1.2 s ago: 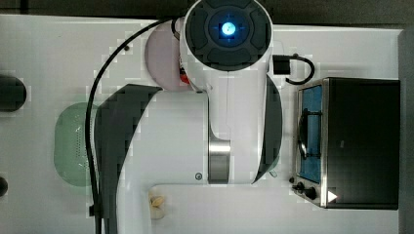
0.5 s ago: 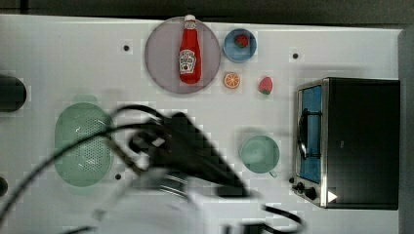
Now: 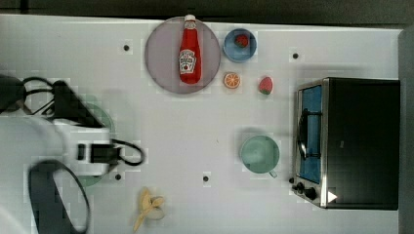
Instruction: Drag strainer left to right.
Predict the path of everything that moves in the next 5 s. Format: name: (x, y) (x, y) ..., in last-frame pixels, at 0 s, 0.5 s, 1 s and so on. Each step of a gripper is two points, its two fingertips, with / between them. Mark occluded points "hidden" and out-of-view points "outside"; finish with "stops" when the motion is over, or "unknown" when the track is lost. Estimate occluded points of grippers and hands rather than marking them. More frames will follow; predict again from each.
green oval strainer: (84, 144) (84, 144) (84, 144) (84, 144) (94, 142) (100, 142) (123, 141) (148, 140) (173, 139) (186, 139) (190, 139)
gripper: (109, 152)/(82, 120) (74, 169)/(62, 137) (78, 164)/(74, 133) (96, 155)/(97, 128) (115, 152)/(116, 126) (109, 159)/(109, 133) (127, 153)/(128, 127) (159, 141)/(163, 115) (192, 147)/(194, 121) (204, 145)/(205, 119) (211, 145)/(208, 119)

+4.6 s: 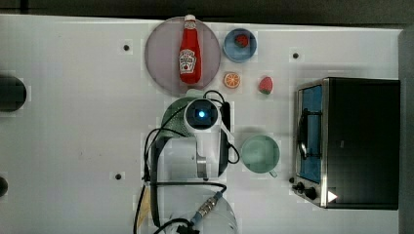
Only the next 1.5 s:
gripper: (207, 146)/(207, 120) (208, 140)/(204, 114) (201, 128)/(185, 101) (227, 93)/(197, 66)

